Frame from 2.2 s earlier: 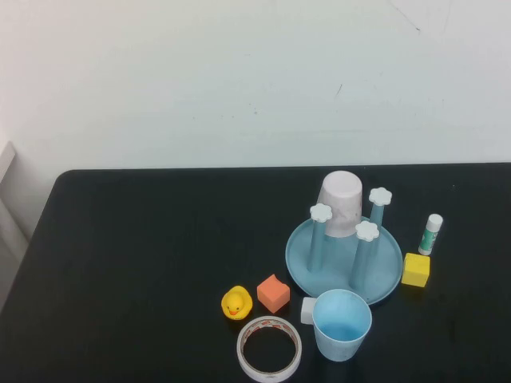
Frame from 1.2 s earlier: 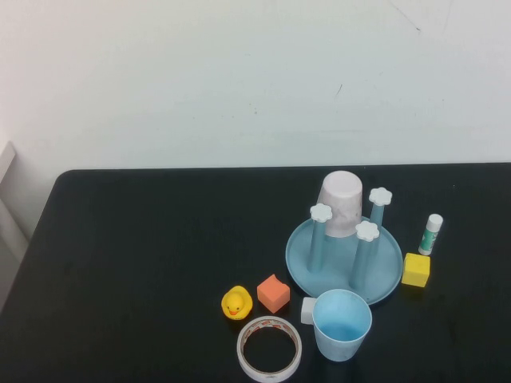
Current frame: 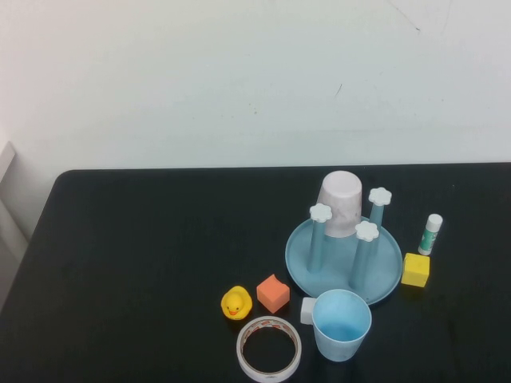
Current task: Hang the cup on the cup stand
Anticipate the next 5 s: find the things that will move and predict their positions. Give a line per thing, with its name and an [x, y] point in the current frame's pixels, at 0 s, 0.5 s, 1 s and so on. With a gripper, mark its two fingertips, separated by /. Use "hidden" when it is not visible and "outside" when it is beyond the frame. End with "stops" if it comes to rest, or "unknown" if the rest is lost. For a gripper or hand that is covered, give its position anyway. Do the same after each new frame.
light blue cup: [342, 325] [342, 325] [342, 325] [342, 325] [342, 325] [340, 323] [345, 291] [352, 271] [346, 222] [331, 168] [333, 176]
robot's left gripper: outside [18, 344]/[18, 344] [109, 279]/[109, 279] [268, 287]/[268, 288] [324, 296]/[358, 321] [332, 323]/[345, 333] [339, 302]/[340, 303] [336, 262]/[337, 263] [323, 154]/[324, 155] [319, 141]/[320, 142] [321, 145]/[322, 146]
robot's right gripper: outside outside outside outside outside outside outside outside outside outside [459, 180]/[454, 230]

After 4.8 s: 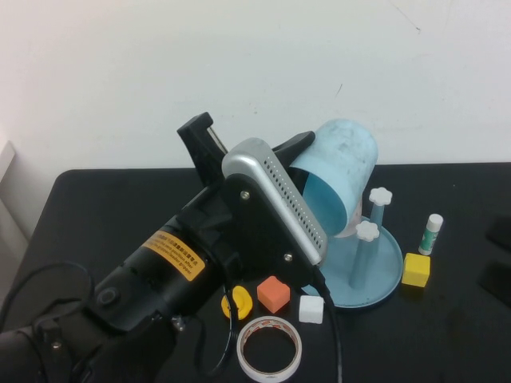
light blue cup: [334, 176] [332, 176] [324, 171] [320, 168] [320, 164] [328, 144] [378, 124] [403, 147] [392, 168] [388, 188] [385, 207]
robot's left gripper: [321, 145]/[322, 146] [321, 145]/[322, 146] [321, 146]/[322, 147] [319, 143]/[319, 144] [315, 139]/[321, 147] [296, 135]/[323, 175] [279, 261]/[282, 265] [266, 334]/[266, 334] [269, 343]/[269, 343] [268, 343]/[268, 343] [260, 358]/[260, 358]
robot's right gripper: [492, 234]/[488, 278] [401, 129]/[402, 180] [327, 129]/[337, 178] [318, 120]/[329, 166] [317, 121]/[329, 166] [338, 91]/[350, 129] [369, 97]/[401, 75] [382, 157]/[415, 137] [372, 156]/[403, 138] [366, 178]/[395, 157] [365, 186]/[396, 164]

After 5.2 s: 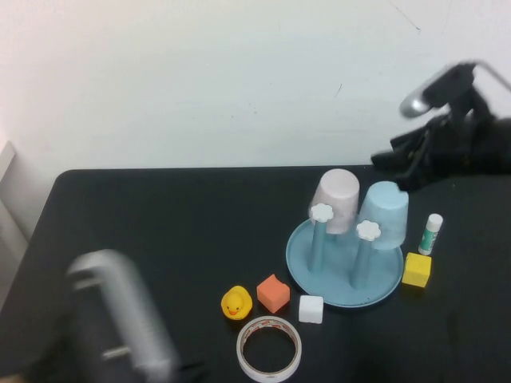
robot's left gripper: [213, 380]/[213, 380] [63, 364]/[63, 364] [61, 362]/[61, 362] [61, 362]/[61, 362] [61, 362]/[61, 362] [61, 362]/[61, 362] [61, 362]/[61, 362] [61, 362]/[61, 362] [61, 362]/[61, 362] [56, 377]/[56, 377] outside
robot's right gripper: [375, 167]/[393, 152] [442, 112]/[442, 111] outside outside outside outside outside stops

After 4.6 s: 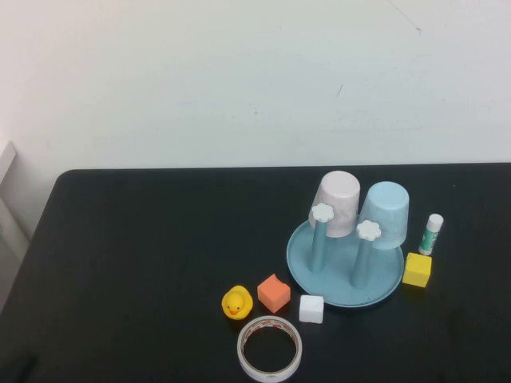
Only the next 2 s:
robot's left gripper: [36, 361]/[36, 361] outside outside outside outside

